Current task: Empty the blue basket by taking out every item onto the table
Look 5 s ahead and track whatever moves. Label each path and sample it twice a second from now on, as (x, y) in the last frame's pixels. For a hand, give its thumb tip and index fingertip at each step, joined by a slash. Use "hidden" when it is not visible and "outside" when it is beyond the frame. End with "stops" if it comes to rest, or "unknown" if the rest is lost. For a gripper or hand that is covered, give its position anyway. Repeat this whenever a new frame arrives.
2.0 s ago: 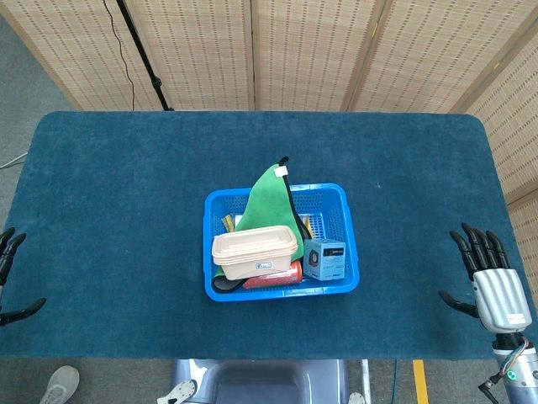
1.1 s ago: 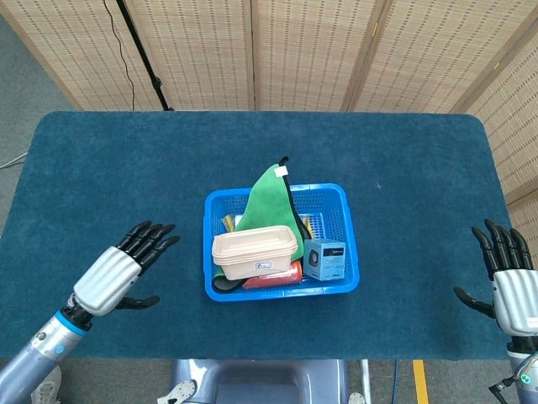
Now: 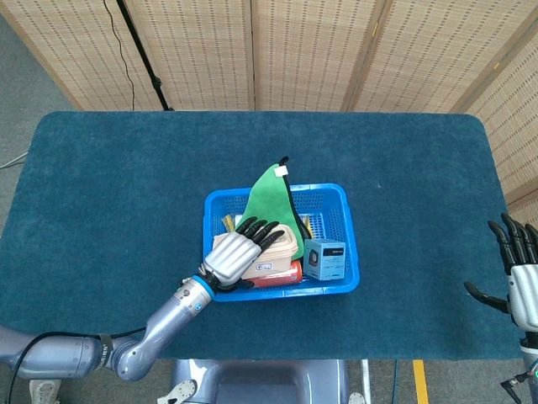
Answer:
beige plastic food container: (256, 252) (256, 242) (203, 186) (128, 173) (136, 198) (134, 206) stops
green cloth: (264, 231) (264, 231) (264, 231) (264, 231) (264, 231) (264, 231) (264, 231) (268, 230) (280, 227) (256, 214) (198, 163)
white and yellow packet: (269, 231) (269, 231) (269, 231) (269, 231) (269, 231) (269, 231) (269, 231) (273, 231) (286, 228) (281, 229) (280, 229)
left robot hand: (254, 284)/(284, 231) (261, 268)/(283, 224) (206, 217)/(219, 167) (139, 198)/(138, 148) (140, 223)/(144, 163) (180, 233)/(199, 175) (230, 237)/(260, 199) (258, 247)/(280, 214) (273, 250)/(290, 221) (259, 230)/(270, 208) (185, 170)/(197, 140)
right robot hand: (464, 283)/(488, 221) (462, 284)/(486, 222) (459, 288)/(480, 226) (451, 290)/(467, 228) (447, 291)/(460, 230) (450, 291)/(464, 230) (461, 283)/(481, 221) (469, 278)/(491, 217) (469, 279)/(492, 217) (466, 281)/(487, 219) (461, 283)/(480, 222)

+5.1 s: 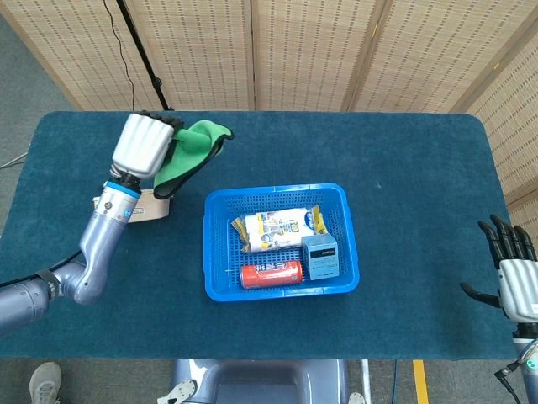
green cloth: (187, 152) (185, 185) stops
white and yellow packet: (280, 229) (280, 229) (280, 229) (280, 229) (280, 229) (280, 229) (280, 229) (283, 230) (284, 222) (262, 190) (193, 158)
left robot hand: (171, 157)/(182, 126) (150, 174)/(156, 110) (214, 225)/(236, 163) (254, 256)/(281, 200) (264, 259)/(287, 207) (265, 260)/(286, 208) (266, 262)/(286, 210) (268, 259)/(285, 208) (273, 248)/(285, 199) (248, 219)/(258, 165) (189, 188)/(188, 133)
right robot hand: (461, 284)/(479, 222) (451, 285)/(465, 224) (453, 283)/(468, 222) (458, 282)/(474, 220) (460, 281)/(476, 219) (460, 280)/(476, 219) (460, 280)/(475, 219) (460, 280)/(476, 219) (459, 281)/(475, 219) (455, 283)/(470, 222) (448, 286)/(460, 224)

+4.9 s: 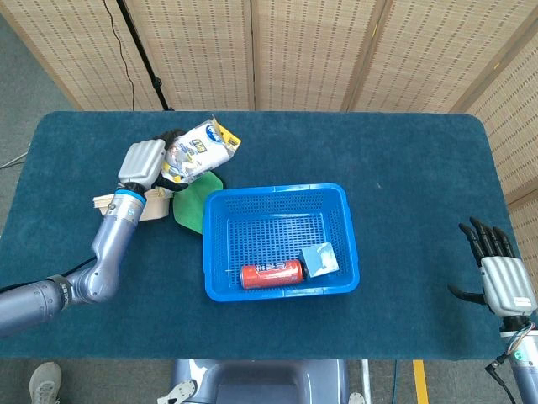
white and yellow packet: (193, 154) (189, 173) stops
small light blue box: (319, 260) (319, 260) (319, 260) (319, 260) (320, 258) (324, 248) (286, 226) (193, 184) (145, 218) (95, 253) (86, 252)
left robot hand: (188, 185)/(187, 132) (190, 198)/(195, 139) (245, 258)/(272, 199) (292, 278)/(315, 223) (306, 280)/(326, 230) (315, 266)/(329, 230) (277, 246)/(290, 207) (186, 207)/(195, 164) (135, 239)/(149, 199) (103, 251)/(111, 197) (76, 251)/(65, 193)
right robot hand: (448, 286)/(460, 224) (449, 285)/(461, 223) (451, 284)/(465, 222) (457, 282)/(473, 219) (460, 281)/(476, 219) (459, 282)/(475, 220) (457, 283)/(472, 222) (451, 286)/(464, 224) (446, 290)/(455, 227) (442, 268)/(448, 203) (369, 259)/(353, 199)

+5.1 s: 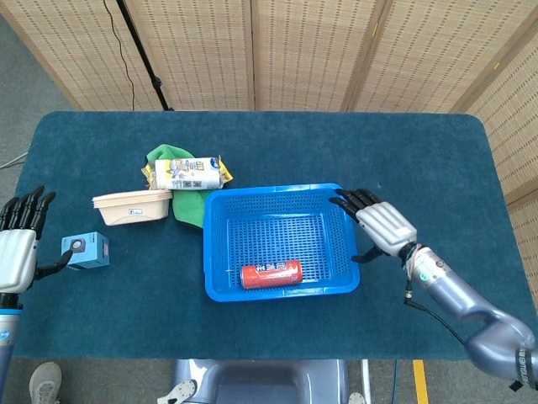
red drink can: (272, 274) (272, 274) (272, 274) (272, 274) (271, 274) (269, 271) (266, 268) (271, 254) (308, 206) (370, 158) (402, 170)
left robot hand: (71, 251)/(55, 193) (73, 249)/(57, 191) (74, 248)/(58, 190) (74, 247)/(58, 189) (76, 248)/(60, 190) (76, 248)/(61, 190) (75, 248)/(59, 189) (77, 249)/(62, 191) (80, 251)/(65, 193) stops
right robot hand: (351, 258)/(330, 199) (302, 271)/(273, 217) (294, 279)/(265, 231) (293, 285)/(264, 240) (289, 285)/(264, 241) (284, 283)/(264, 247) (281, 280)/(265, 252) (279, 265)/(268, 237) (312, 219)/(308, 189) (370, 172)/(374, 143) (398, 180)/(406, 146)

